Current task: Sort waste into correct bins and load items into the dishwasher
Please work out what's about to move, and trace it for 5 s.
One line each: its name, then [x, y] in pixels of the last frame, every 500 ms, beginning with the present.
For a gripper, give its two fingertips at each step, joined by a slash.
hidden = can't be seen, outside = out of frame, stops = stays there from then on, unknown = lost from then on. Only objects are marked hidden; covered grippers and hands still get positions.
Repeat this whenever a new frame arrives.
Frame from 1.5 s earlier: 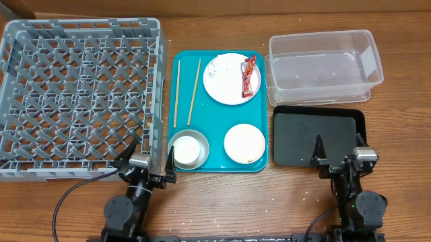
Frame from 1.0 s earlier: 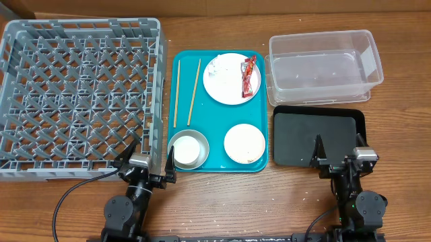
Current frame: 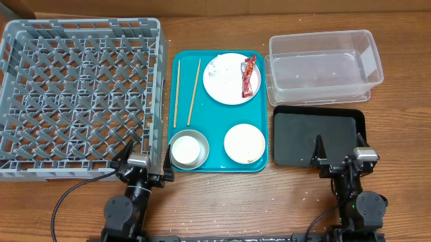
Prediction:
red snack wrapper: [248, 76] [248, 76] [248, 76] [247, 76] [247, 75] [245, 75] [247, 39] [275, 64] [282, 71] [282, 71] hidden
crumpled white napkin: [218, 69] [218, 69] [218, 69] [218, 69] [218, 69] [218, 69] [218, 69] [218, 69] [218, 69] hidden [241, 49]
robot's left gripper: [132, 142]/[168, 147] [139, 138]/[174, 147] [131, 133]/[169, 142] [151, 102]/[186, 107] [161, 104]/[194, 110] stops
robot's right gripper: [319, 135]/[357, 135] [302, 141]/[337, 130] [309, 123]/[346, 110] [290, 71]/[317, 69] [233, 68]/[257, 65] [240, 79]/[249, 78] [244, 61]/[244, 61] [285, 60]/[301, 62] [209, 44]/[235, 38] [219, 73]/[226, 71] [243, 45]/[243, 45]

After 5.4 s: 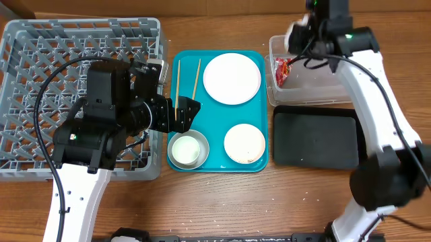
crumpled white napkin: [294, 35] hidden [325, 68] [325, 68] [325, 68] [325, 68] hidden [325, 68] stops
pale pink bowl: [244, 143] [244, 143] [244, 143] [244, 138] [243, 131] [252, 121] [279, 113] [291, 117] [293, 118] [295, 119] [292, 119]
white rice: [244, 146] [244, 146] [244, 146] [244, 141] [244, 134] [254, 124] [286, 124] [300, 138] stops
robot's right gripper: [289, 42]/[304, 44] [265, 68]/[288, 70] [229, 130]/[244, 128] [225, 149]/[234, 147] [233, 150]/[234, 150] [232, 118]/[233, 118] [271, 107]/[271, 107] [299, 107]/[299, 107] [303, 111]/[303, 111] [306, 112]/[306, 112] [281, 113]/[281, 113]

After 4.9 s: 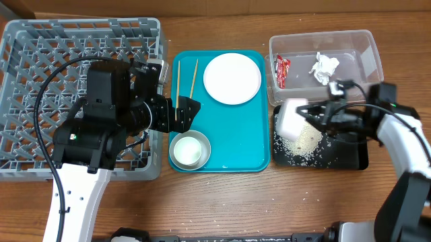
pale pink bowl: [292, 119] hidden [244, 122] stops
white cup: [187, 151] [187, 151] [187, 151] [187, 151] hidden hidden [187, 151] [186, 151] [186, 152] [190, 153] [210, 123]
robot's left gripper: [163, 105]/[195, 110] [163, 105]/[195, 110] [163, 105]/[195, 110] [164, 109]/[197, 111] [191, 148]/[213, 147] [197, 153]/[208, 152] [199, 139]/[199, 139] [190, 152]/[212, 149] [139, 129]/[169, 116] [107, 153]/[137, 135] [113, 126]/[148, 109]
robot's right gripper: [296, 111]/[296, 111] [226, 130]/[226, 130] [225, 138]/[242, 129] [257, 86]/[288, 85] [295, 84]/[328, 94] [294, 85]/[327, 95] [294, 85]/[327, 95] [290, 95]/[319, 102] [227, 127]/[245, 121] [197, 156]/[208, 151] [217, 129]/[217, 129]

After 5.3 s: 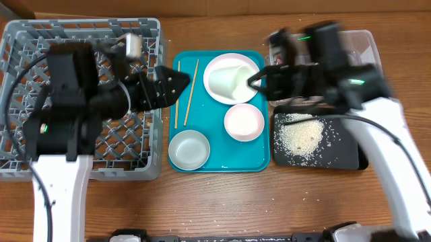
white cup: [230, 82] [226, 98] [225, 100] [200, 90] [127, 117] [98, 145] [97, 152] stops
robot's left gripper: [158, 91]/[184, 85] [214, 101]/[214, 105] [221, 108]/[219, 112] [202, 100]/[207, 100] [100, 128]/[119, 114] [78, 162]/[93, 145] [77, 144]/[96, 122] [85, 118]/[123, 107] [86, 123]/[126, 112] [91, 118]/[129, 106] [97, 114]/[133, 101]
robot's right gripper: [247, 85]/[247, 85] [240, 96]/[240, 96] [240, 96]/[240, 96] [251, 92]/[254, 82] [270, 90]/[285, 89] [272, 92]/[289, 92] [272, 94]/[290, 94] [236, 118]/[255, 115] [217, 123]/[250, 117] [252, 134]/[287, 137] [272, 68]/[309, 50]

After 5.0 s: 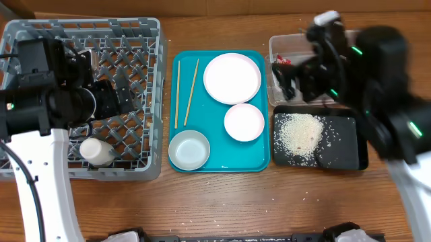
pale pink bowl: [244, 122] [244, 122] [244, 122] [244, 122] [244, 122] [244, 122] [244, 122] [244, 122] [242, 120] [234, 116] [230, 124]
robot's left gripper: [97, 114]/[133, 101] [100, 113]/[135, 99] [102, 112]/[136, 99] [102, 112]/[136, 99] [102, 112]/[136, 99] [128, 103]/[157, 90] [213, 115]/[235, 116] [223, 122]/[224, 122] [223, 116]/[223, 116] [216, 121]/[216, 121] [207, 121]/[221, 121]
robot's right gripper: [275, 69]/[314, 48] [330, 119]/[382, 99] [295, 149]/[331, 130] [290, 148]/[326, 129] [288, 151]/[322, 132] stops

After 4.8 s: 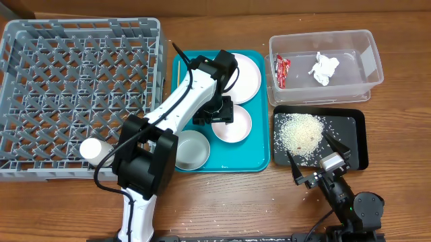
pale pink bowl: [232, 124] [228, 124] [174, 100] [120, 76] [107, 71] [116, 75] hidden hidden hidden [140, 91] [140, 91]
grey bowl: [189, 150] [189, 150] [189, 150] [189, 150] [189, 150] [189, 150] [189, 150] [189, 150] [189, 150] [189, 150] [200, 150]
robot's left gripper: [205, 123]/[226, 122] [210, 128]/[212, 128] [174, 107]/[175, 107] [88, 80]/[88, 80] [98, 78]/[98, 78] [108, 78]/[109, 79] [129, 84]/[144, 85] [147, 93]/[166, 89] [146, 122]/[188, 119] [166, 148]/[180, 146] [179, 152]/[180, 152]

